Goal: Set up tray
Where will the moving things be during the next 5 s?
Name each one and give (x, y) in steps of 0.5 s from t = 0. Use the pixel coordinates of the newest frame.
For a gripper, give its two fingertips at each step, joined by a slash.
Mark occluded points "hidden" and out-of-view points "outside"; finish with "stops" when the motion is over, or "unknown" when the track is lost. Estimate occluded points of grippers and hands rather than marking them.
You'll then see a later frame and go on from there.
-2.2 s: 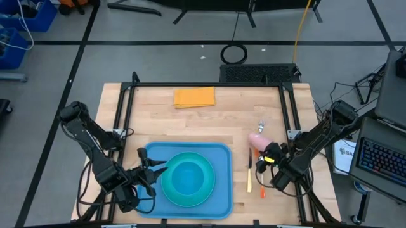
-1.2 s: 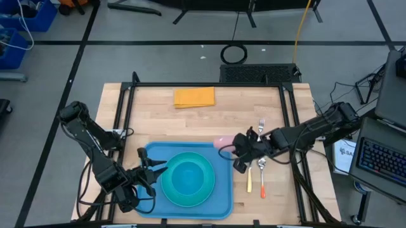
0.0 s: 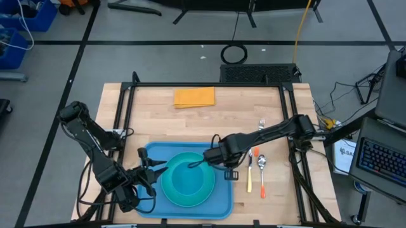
robot's right gripper: (232, 162)/(232, 162) (231, 161)/(231, 161) (231, 159)/(231, 159) (229, 161)/(229, 161) (228, 164)/(228, 164) (230, 167)/(229, 166) (232, 165)/(231, 163) (232, 164)/(230, 160) (227, 165)/(225, 161) (225, 165)/(224, 161) (219, 161)/(218, 156)

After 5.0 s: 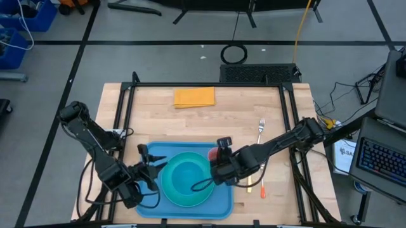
robot's left gripper: (167, 156)/(169, 161) (167, 141)/(170, 146) (161, 115)/(164, 120) (174, 103)/(177, 108) (176, 82)/(178, 85) (179, 79)/(181, 81) (175, 85)/(178, 86) (170, 88)/(173, 89) stops
robot's right gripper: (219, 161)/(218, 156) (208, 164)/(208, 160) (206, 171)/(207, 166) (205, 171)/(206, 167) (206, 173)/(206, 169) (206, 175)/(206, 170) (205, 168)/(205, 164) stops

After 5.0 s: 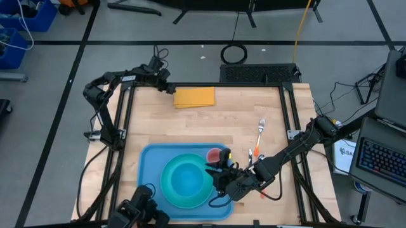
robot's left gripper: (171, 89)/(175, 91) (170, 92)/(175, 94) (169, 94)/(174, 96) (170, 92)/(175, 93) (170, 90)/(175, 93) (172, 90)/(176, 96) (174, 93)/(176, 97) (178, 94)/(181, 97) (172, 92)/(175, 96) (177, 94)/(180, 96) (178, 94)/(179, 95)

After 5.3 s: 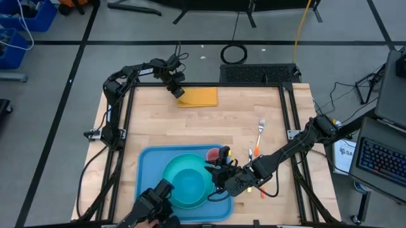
yellow napkin: (197, 97) (195, 96) (192, 95) (186, 95) (179, 95) (171, 96) (161, 100) (158, 112) (159, 122) (157, 133) (157, 143)
robot's left gripper: (179, 94)/(179, 94) (178, 90)/(178, 90) (175, 90)/(175, 90) (169, 92)/(169, 92) (163, 85)/(163, 85) (158, 88)/(158, 88) (150, 93)/(150, 93) (146, 104)/(146, 104) (145, 115)/(145, 115) (146, 130)/(146, 130) (139, 145)/(139, 145)

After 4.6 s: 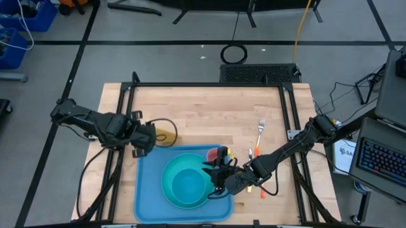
yellow napkin: (157, 136) (157, 145) (156, 154) (155, 164) (154, 172) (154, 179) (154, 180) stops
robot's left gripper: (146, 133)/(146, 133) (137, 146)/(137, 146) (138, 162)/(138, 162) (141, 177)/(141, 177) (149, 189)/(149, 189) (155, 193)/(155, 193) (153, 193)/(152, 199) (151, 194)/(150, 199) (155, 188)/(154, 194) (158, 197)/(157, 203) (161, 201)/(159, 206)

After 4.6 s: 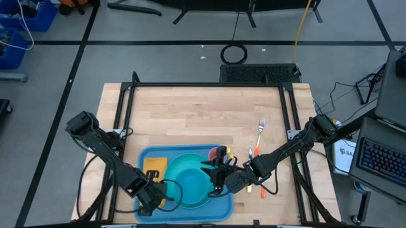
robot's left gripper: (158, 195)/(157, 200) (161, 201)/(160, 206) (160, 200)/(159, 205) (163, 195)/(162, 200) (164, 200)/(163, 205) (164, 202)/(163, 207) (164, 207)/(162, 213) (165, 210)/(164, 215) (165, 207)/(163, 212) (167, 188)/(167, 194) (168, 184)/(168, 189)
robot's right gripper: (200, 167)/(201, 162) (200, 167)/(201, 162) (200, 167)/(201, 162) (200, 167)/(201, 162) (200, 166)/(201, 161) (200, 166)/(200, 161) (200, 166)/(200, 161) (200, 166)/(201, 161) (200, 166)/(201, 161) (201, 173)/(201, 168) (202, 175)/(203, 170)

